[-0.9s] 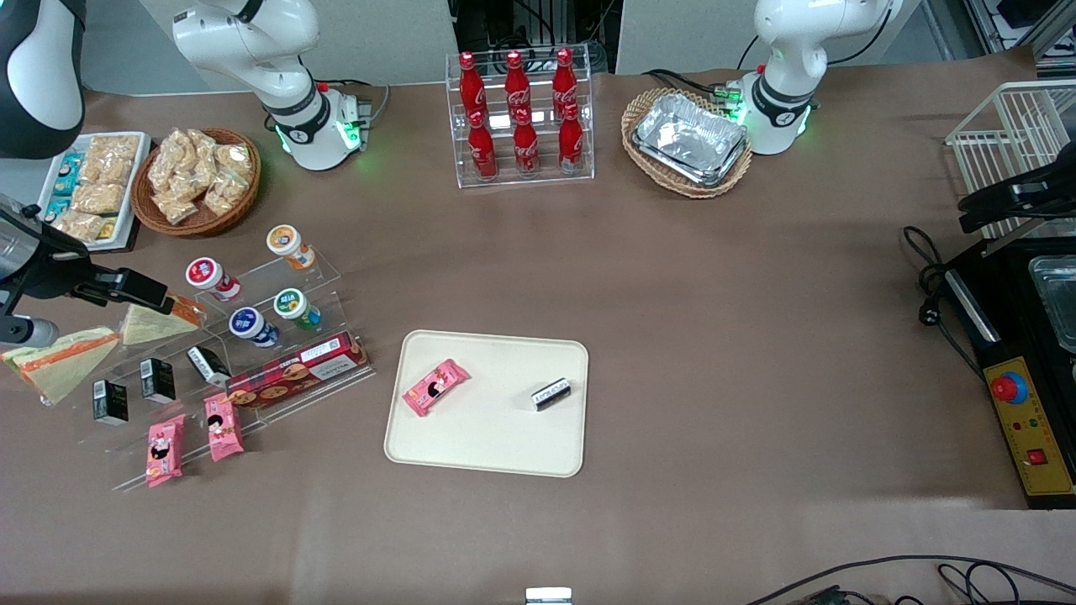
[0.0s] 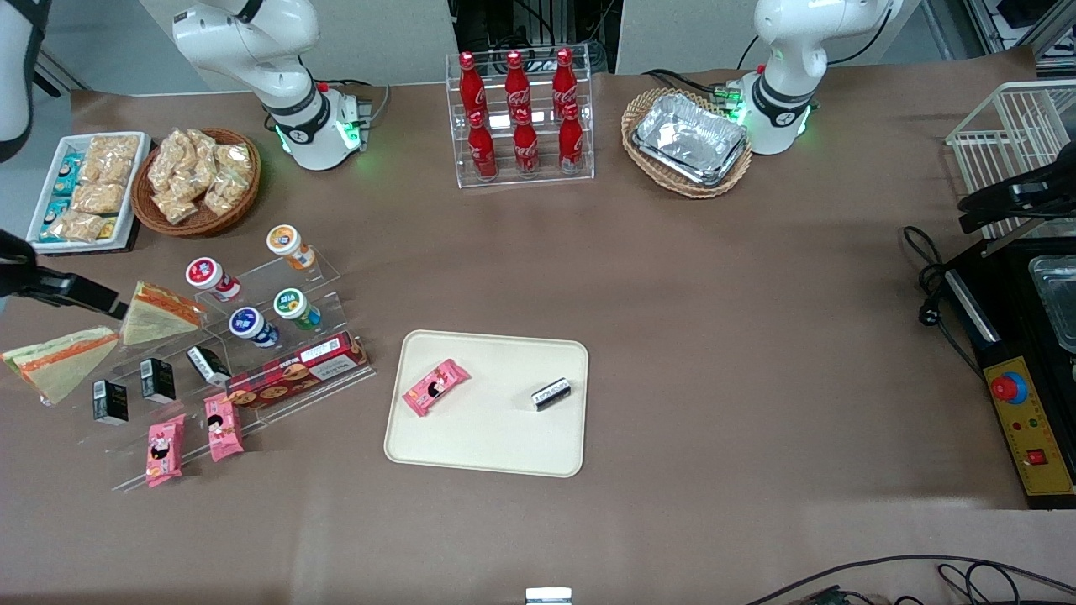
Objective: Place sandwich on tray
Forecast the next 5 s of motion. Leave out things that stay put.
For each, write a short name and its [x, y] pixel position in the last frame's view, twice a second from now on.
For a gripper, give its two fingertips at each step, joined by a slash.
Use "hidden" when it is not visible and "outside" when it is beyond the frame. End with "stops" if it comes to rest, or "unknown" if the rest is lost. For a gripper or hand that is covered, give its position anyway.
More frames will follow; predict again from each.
gripper: [72, 300]/[128, 312] [12, 304]/[65, 322] outside/[25, 328] outside/[16, 344] outside/[17, 362] [8, 339]/[39, 370] [25, 349]/[55, 376] [28, 353]/[57, 379] [39, 362]/[53, 372] [30, 361]/[43, 368] [24, 355]/[33, 362]

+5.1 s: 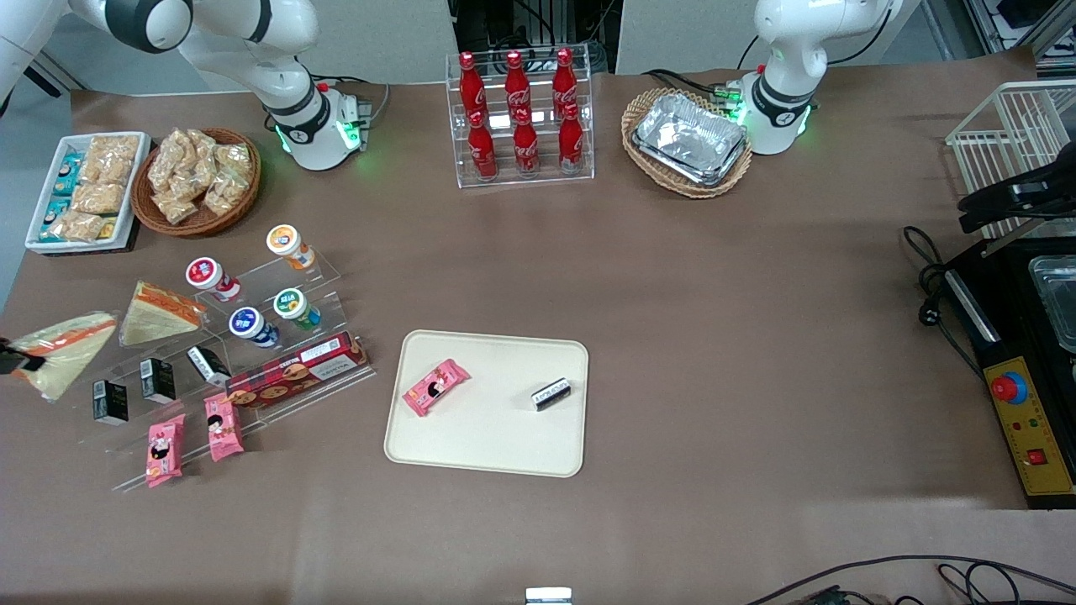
wrapped triangular sandwich: [62, 351] [156, 358] [277, 357] [374, 367] [425, 385] [457, 407] [478, 423] stops
gripper: [39, 357]/[45, 364] [133, 365]/[137, 373] [245, 359]/[249, 369] [350, 362]/[352, 373] [416, 388]/[416, 398] [446, 409]/[445, 418] [459, 409]/[456, 429] [460, 399]/[454, 446] [431, 371]/[437, 422] [337, 317]/[374, 358] [219, 299]/[273, 316]

